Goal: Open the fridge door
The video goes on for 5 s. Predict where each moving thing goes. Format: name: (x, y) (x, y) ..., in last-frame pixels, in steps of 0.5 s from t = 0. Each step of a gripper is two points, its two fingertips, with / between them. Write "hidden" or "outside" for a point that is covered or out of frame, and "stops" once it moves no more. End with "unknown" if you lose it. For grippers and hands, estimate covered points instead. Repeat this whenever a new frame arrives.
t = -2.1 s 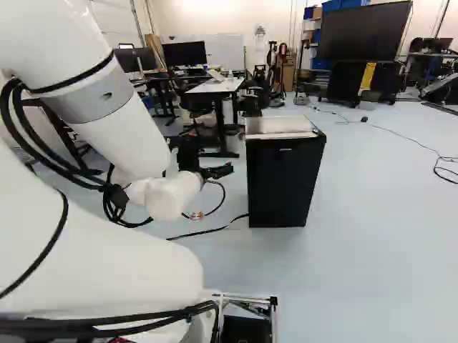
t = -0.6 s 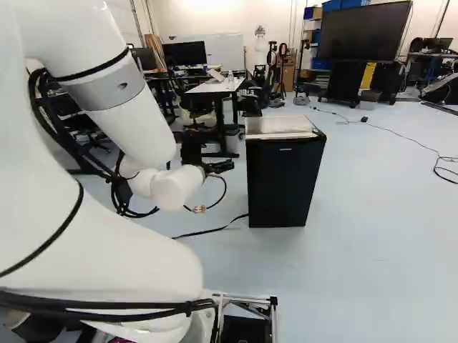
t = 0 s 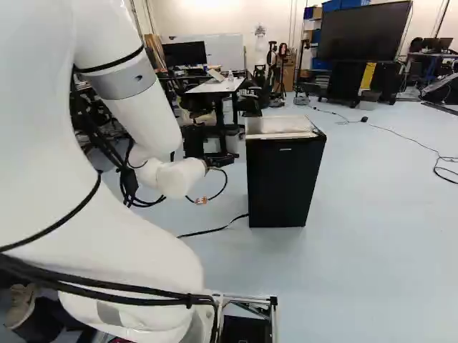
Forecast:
robot's right gripper: (200, 156)/(229, 157) (197, 153)/(226, 153) (199, 149)/(227, 151) (204, 145)/(230, 149) (208, 142)/(232, 149) (212, 140)/(234, 151) (216, 140)/(235, 153) (221, 141)/(237, 156) (227, 142)/(239, 160) (229, 142)/(240, 160) (230, 146)/(241, 163)

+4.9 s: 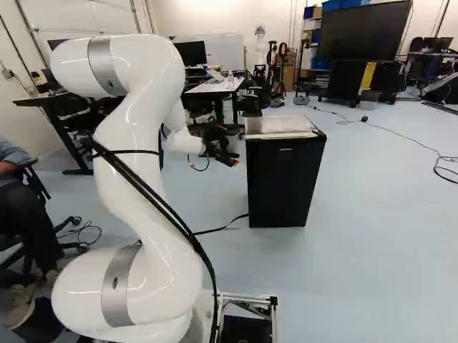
robot's right gripper: (230, 145)/(241, 162) (230, 147)/(241, 164) (229, 149)/(243, 162) (229, 150)/(243, 161) (231, 149)/(245, 161) (234, 148)/(248, 160) (238, 148)/(251, 160) (242, 148)/(255, 160) (244, 147)/(257, 160) (246, 147)/(259, 160) (249, 150)/(262, 163)

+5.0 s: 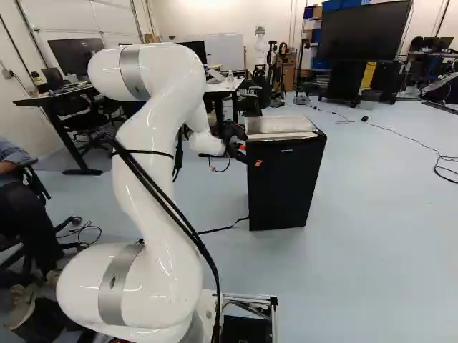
black mini fridge door: (283, 182) (284, 186) (287, 191) (289, 194) (291, 196) (296, 199) (300, 200) (301, 201) (302, 202) (304, 203) (306, 204)
robot's right gripper: (249, 150)/(262, 163) (253, 162)/(263, 179) (256, 177)/(259, 198) (257, 181)/(259, 203) (265, 180)/(267, 202) (277, 185)/(278, 208) (285, 190)/(283, 215) (278, 183)/(277, 207) (284, 175)/(282, 198) (298, 174)/(294, 197) (313, 174)/(307, 198)

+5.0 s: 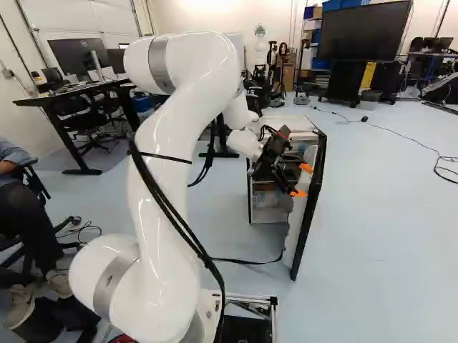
black mini fridge door: (306, 204) (313, 205) (319, 206) (324, 207) stops
robot's right gripper: (313, 174)/(307, 198) (328, 175)/(320, 199) (338, 176)/(329, 201) (329, 178)/(322, 203) (317, 174)/(316, 199) (303, 171)/(308, 195) (299, 171)/(305, 193) (296, 167)/(305, 189) (290, 160)/(303, 182) (279, 153)/(297, 171) (260, 147)/(283, 162)

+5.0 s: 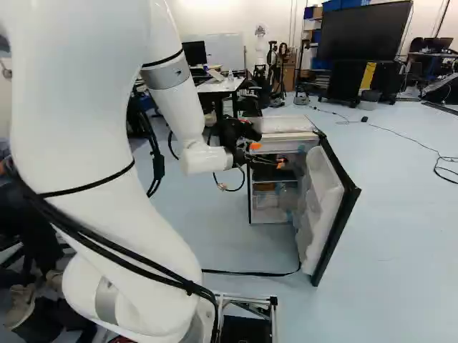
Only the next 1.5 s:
robot's right gripper: (260, 147)/(283, 162) (238, 147)/(265, 157) (220, 152)/(249, 158) (206, 158)/(237, 161)

